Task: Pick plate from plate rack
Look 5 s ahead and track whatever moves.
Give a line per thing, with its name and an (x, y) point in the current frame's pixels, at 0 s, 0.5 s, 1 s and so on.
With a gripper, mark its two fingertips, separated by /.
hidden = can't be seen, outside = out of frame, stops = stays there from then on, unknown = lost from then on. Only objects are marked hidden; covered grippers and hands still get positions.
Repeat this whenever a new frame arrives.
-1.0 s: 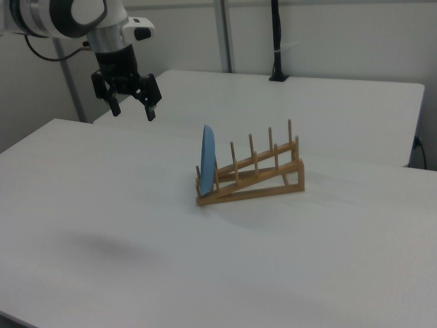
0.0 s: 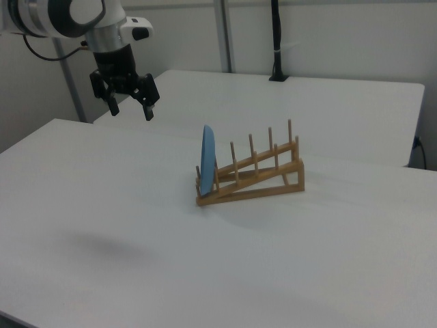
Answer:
blue plate: (208, 161) (208, 161) (208, 161) (208, 161) (208, 161) (208, 161) (201, 151) (194, 141) (187, 135) (182, 172) (177, 209)
gripper: (150, 119)/(118, 115) (151, 119)/(119, 115) (151, 119)/(119, 115) (178, 115)/(143, 115) (210, 122)/(177, 123) (223, 139)/(195, 140) (219, 144)/(208, 143) (215, 140)/(212, 140) (211, 123)/(209, 123) (194, 142)/(193, 142) (198, 200)/(196, 200)

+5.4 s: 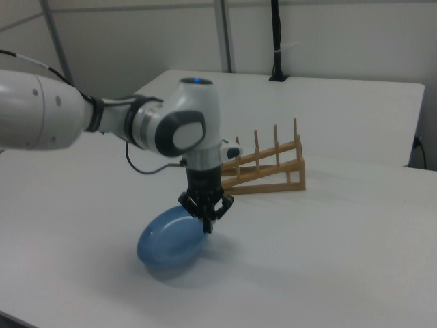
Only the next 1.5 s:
gripper: (210, 231)/(208, 231) (216, 246)/(214, 246) (237, 219)/(213, 215) (193, 159)/(166, 146)

